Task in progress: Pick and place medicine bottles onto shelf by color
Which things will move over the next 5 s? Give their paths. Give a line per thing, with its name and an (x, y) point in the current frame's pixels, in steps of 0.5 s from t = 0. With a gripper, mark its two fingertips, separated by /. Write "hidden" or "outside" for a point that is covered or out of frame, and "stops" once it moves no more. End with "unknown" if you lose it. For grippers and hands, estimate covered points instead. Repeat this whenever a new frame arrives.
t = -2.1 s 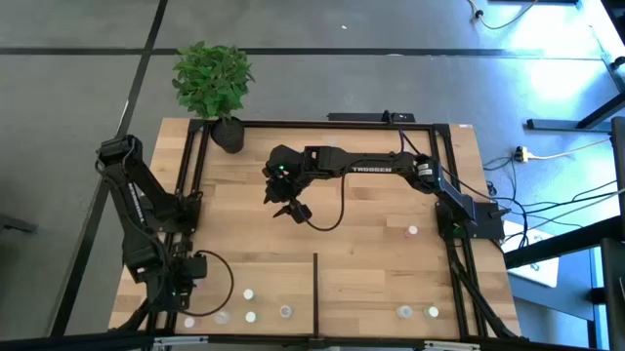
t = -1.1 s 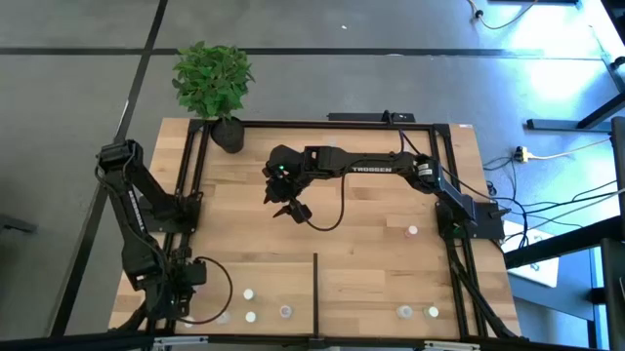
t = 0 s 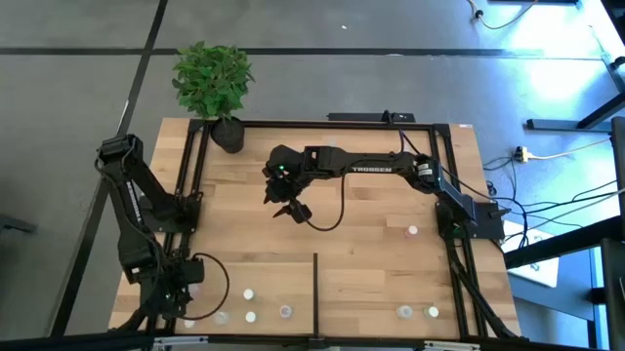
robot's left gripper: (193, 283)/(192, 299) (194, 274)/(193, 290) (199, 254)/(201, 270) (201, 264)/(202, 280) (199, 270)/(200, 286) (204, 266)/(206, 282) (219, 247)/(222, 262) (233, 228)/(236, 244) (234, 218)/(239, 233) stops
robot's right gripper: (274, 217)/(265, 204) (274, 217)/(265, 204) (274, 217)/(265, 204) (274, 217)/(265, 204) (274, 217)/(265, 204) (274, 217)/(265, 204) (274, 217)/(265, 204) (274, 217)/(265, 204) (274, 217)/(265, 204) (273, 220)/(266, 206) (301, 236)/(298, 223)

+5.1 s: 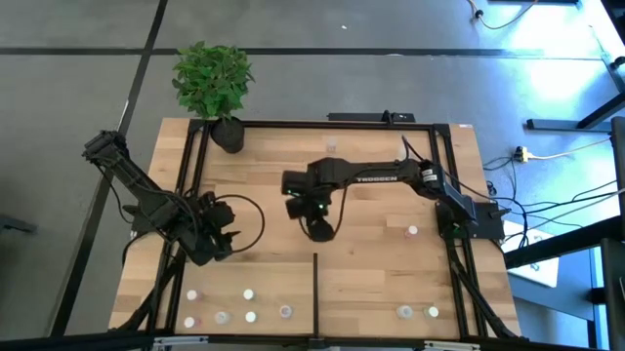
robot's left gripper: (235, 216)/(240, 231) (237, 218)/(242, 233) (237, 218)/(242, 233) (237, 218)/(242, 233) (237, 219)/(242, 233) (237, 219)/(242, 233) (240, 221)/(245, 236) (242, 225)/(247, 240) (253, 258)/(248, 277) (254, 266)/(247, 285) (254, 266)/(247, 286)
robot's right gripper: (312, 240)/(308, 228) (337, 232)/(335, 216) (362, 212)/(366, 196) (393, 211)/(407, 202) (402, 226)/(415, 218) (387, 255)/(396, 244) (393, 295)/(396, 278) (406, 314)/(403, 295) (405, 315)/(402, 296) (407, 320)/(404, 302) (408, 321)/(405, 302)

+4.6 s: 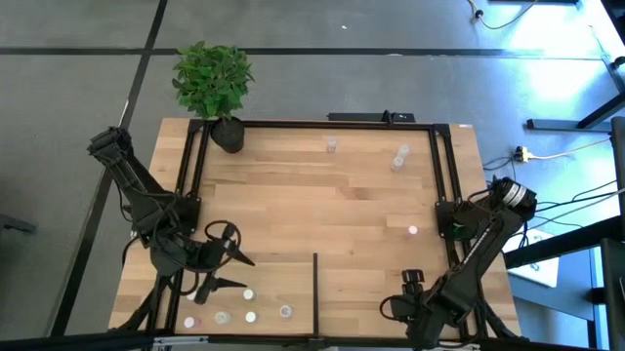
robot's right gripper: (407, 320)/(404, 302) (407, 321)/(404, 302) (405, 319)/(402, 301) (406, 318)/(403, 301) (403, 318)/(401, 302) (395, 310)/(395, 300) (377, 297)/(377, 287) (359, 269)/(359, 259) (333, 216)/(335, 207) (317, 211)/(319, 202) (304, 214)/(305, 205)

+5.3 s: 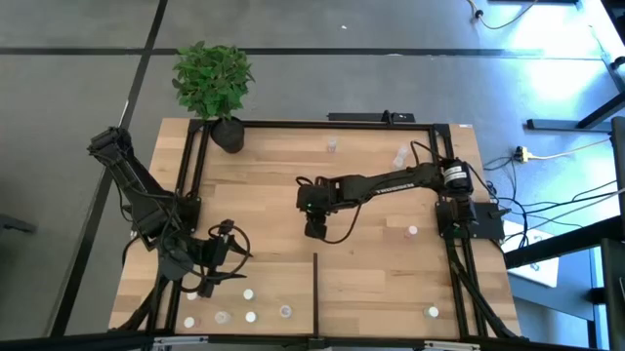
robot's left gripper: (252, 257)/(247, 276) (252, 257)/(247, 276) (252, 257)/(247, 276) (252, 257)/(246, 276) (251, 256)/(246, 275) (251, 256)/(246, 275) (251, 256)/(246, 275) (251, 256)/(246, 275) (253, 252)/(248, 271) (267, 230)/(266, 248) (285, 221)/(287, 236)
robot's right gripper: (307, 215)/(309, 207) (311, 216)/(312, 207) (317, 219)/(317, 210) (315, 225)/(314, 216) (313, 225)/(312, 217) (311, 227)/(310, 215) (310, 228)/(308, 214) (306, 225)/(304, 210) (307, 217)/(305, 201) (318, 216)/(316, 198) (329, 202)/(328, 183)

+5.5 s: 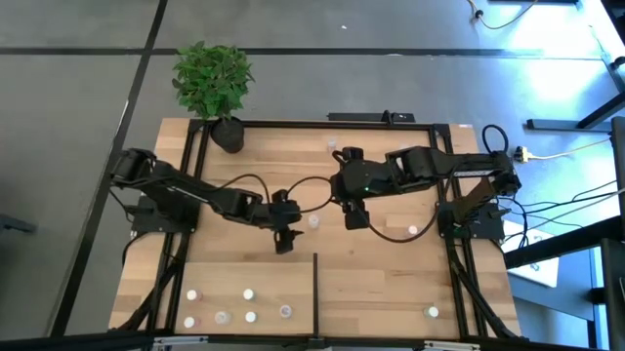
clear bottle with white cap: (313, 221) (313, 221) (313, 221) (313, 221) (313, 221) (313, 221) (313, 221) (313, 221) (313, 221) (308, 220) (295, 219)
robot's left gripper: (301, 218)/(303, 232) (301, 213)/(304, 227) (298, 210)/(302, 224) (301, 208)/(305, 221) (302, 206)/(307, 223) (310, 211)/(314, 229) (314, 213)/(318, 230) (315, 216)/(317, 227) (315, 218)/(317, 226) (311, 219)/(313, 226) (299, 214)/(302, 222)

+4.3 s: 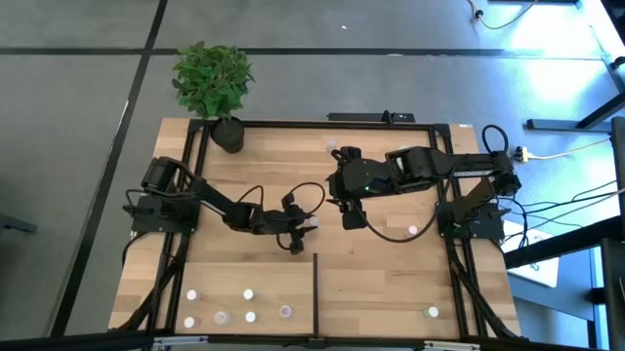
clear bottle with white cap: (313, 221) (301, 217) (287, 222) (274, 229) (264, 239) (254, 251) (245, 262) (237, 268) (230, 273) (227, 279) (225, 284)
robot's left gripper: (315, 219)/(317, 227) (305, 214)/(308, 222) (289, 218)/(292, 226) (278, 226)/(281, 234) (267, 235)/(269, 244) (259, 250)/(259, 260) (247, 258)/(246, 268) (238, 268)/(236, 278) (232, 272)/(230, 281) (229, 275)/(227, 284) (231, 282)/(227, 292)
robot's right gripper: (327, 201)/(327, 181) (327, 200)/(326, 181) (326, 200)/(325, 181) (326, 200)/(325, 181) (325, 200)/(325, 181) (332, 229)/(325, 211) (337, 239)/(327, 221) stops

